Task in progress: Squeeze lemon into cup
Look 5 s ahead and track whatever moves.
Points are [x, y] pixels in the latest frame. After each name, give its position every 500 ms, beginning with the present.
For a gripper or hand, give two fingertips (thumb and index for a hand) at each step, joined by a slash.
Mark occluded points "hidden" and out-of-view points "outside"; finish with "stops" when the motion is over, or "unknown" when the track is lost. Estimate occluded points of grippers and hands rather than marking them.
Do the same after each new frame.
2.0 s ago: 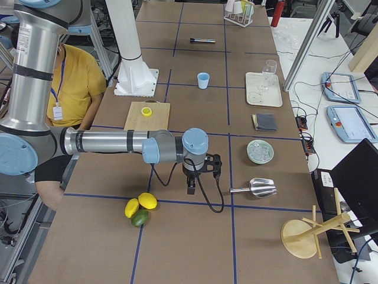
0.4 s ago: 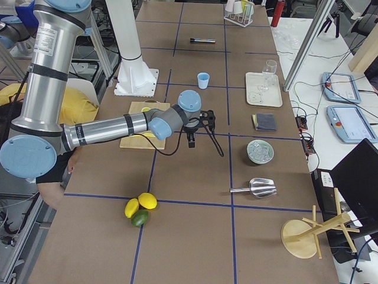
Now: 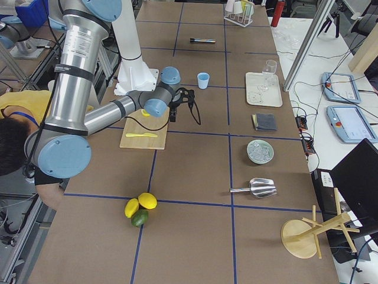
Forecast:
lemon slice: [146, 111] [146, 111] [146, 111] [146, 111] [147, 111] [148, 111] [148, 111] [150, 109] [152, 104] [158, 97] [176, 81]
hand on the left: outside outside [42, 156]/[37, 160] [57, 158]/[53, 163] [67, 158]/[64, 163] [65, 153]/[63, 158] [63, 148]/[62, 153] [66, 151]/[66, 156] stops
robot's right gripper: [176, 107]/[175, 121] [157, 102]/[155, 114] [148, 103]/[145, 115] [148, 105]/[146, 116] [149, 107]/[146, 117] [149, 108]/[147, 117] [149, 108]/[147, 116] [149, 108]/[148, 114] [151, 106]/[149, 111] [156, 97]/[154, 102] [176, 80]/[174, 85]

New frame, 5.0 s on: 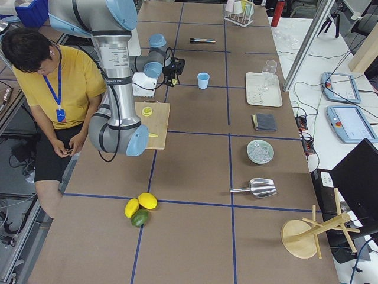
lemon slice: [174, 82] [194, 71] [200, 71] [203, 74] hidden hidden hidden hidden hidden hidden hidden
robot's left gripper: outside outside outside outside outside outside/[212, 1] [213, 18]/[211, 22] [208, 31]/[208, 36] [206, 36]/[206, 41] [205, 38]/[204, 43] [205, 41]/[204, 43]
robot's right gripper: [174, 81]/[172, 87] [194, 70]/[192, 75] [204, 71]/[201, 76] [206, 73]/[203, 79] [206, 72]/[202, 80] [210, 66]/[204, 76] [210, 82]/[204, 94] [208, 87]/[202, 99] stops

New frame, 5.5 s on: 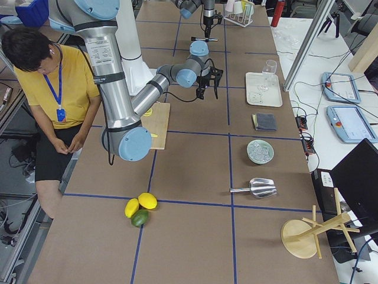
metal muddler with black tip: [204, 39] [209, 37] [214, 35] [215, 39] [216, 45] [215, 49] [215, 54] [213, 56] [211, 57] [209, 59] hidden
hand on the right: [70, 148]/[69, 152] [71, 149]/[70, 153] [72, 149]/[71, 154] [75, 148]/[74, 153] [78, 147]/[77, 151] [77, 146]/[76, 151] [76, 146]/[75, 151] [74, 145]/[73, 151] [73, 145]/[72, 150] stops
robot's left gripper: [207, 39]/[206, 41] [216, 35]/[215, 37] [219, 34]/[217, 35] [218, 38]/[216, 39] [219, 45]/[217, 46] [219, 52]/[217, 53] [217, 53]/[216, 55] [216, 55]/[214, 57] [214, 56]/[213, 58] [211, 58]/[210, 60] [211, 61]/[209, 64]
robot's right gripper: [207, 86]/[202, 99] [207, 87]/[202, 99] [207, 89]/[202, 101] [208, 91]/[202, 103] [207, 93]/[201, 106] [209, 99]/[204, 112] stops

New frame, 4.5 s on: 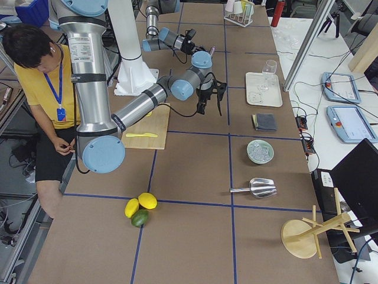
metal muddler with black tip: [209, 59] hidden hidden hidden hidden [206, 57] [206, 56] [206, 52] [207, 42] [208, 31] [208, 25]
hand on the left: [69, 145]/[70, 152] [69, 145]/[71, 152] [69, 145]/[71, 152] [69, 145]/[71, 152] [69, 145]/[71, 151] [69, 145]/[70, 151] [47, 107]/[48, 108] [28, 73]/[28, 70] [31, 71]/[30, 68] [34, 69]/[32, 66] [35, 68]/[33, 65]
robot's left gripper: [211, 58]/[210, 60] [211, 62]/[209, 64] [210, 65]/[209, 68] [209, 66]/[208, 69] [209, 66]/[207, 69] [208, 57]/[206, 60] [209, 49]/[207, 51] [209, 54]/[207, 56] [216, 49]/[214, 51] [215, 31]/[214, 33] [210, 24]/[209, 26]
robot's right gripper: [208, 100]/[203, 113] [208, 100]/[202, 113] [208, 100]/[202, 113] [208, 100]/[202, 113] [208, 100]/[202, 113] [208, 98]/[203, 112] [208, 98]/[203, 111] [208, 97]/[203, 111] [208, 98]/[202, 111] [208, 101]/[202, 114] [209, 114]/[205, 129]

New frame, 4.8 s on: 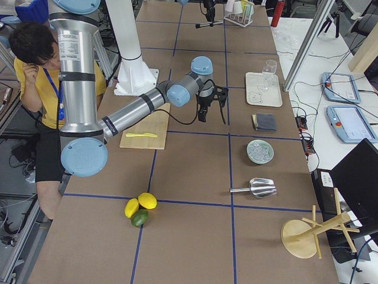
metal muddler with black tip: [209, 24] [207, 28] [205, 31] [204, 35] [203, 37] stops
robot's left gripper: [212, 24]/[211, 26] [207, 27]/[206, 29] [207, 30]/[207, 32] [207, 35]/[207, 37] [205, 37]/[205, 39] [205, 37]/[205, 39] [205, 38]/[205, 40] [205, 38]/[205, 41] [205, 35]/[205, 41] [209, 22]/[207, 27] [208, 3]/[205, 8]
robot's right gripper: [208, 108]/[204, 122] [207, 127]/[205, 143] [204, 135]/[203, 153] [204, 136]/[203, 153] [204, 135]/[203, 152] [204, 135]/[203, 152] [204, 135]/[203, 152] [204, 135]/[203, 152] [204, 133]/[203, 151] [206, 141]/[205, 159] [207, 165]/[207, 185]

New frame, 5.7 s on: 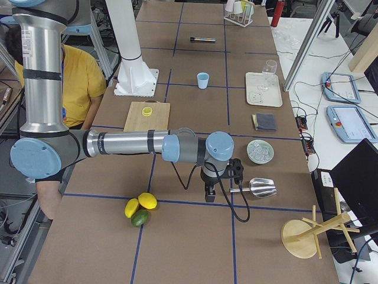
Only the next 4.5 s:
robot's right gripper: [206, 176]/[207, 197] [198, 174]/[198, 195] [210, 164]/[214, 184] [214, 166]/[218, 185] [217, 165]/[221, 184] [215, 161]/[219, 180] [213, 162]/[217, 180] [212, 162]/[216, 180] [210, 162]/[214, 180] [208, 163]/[212, 182]

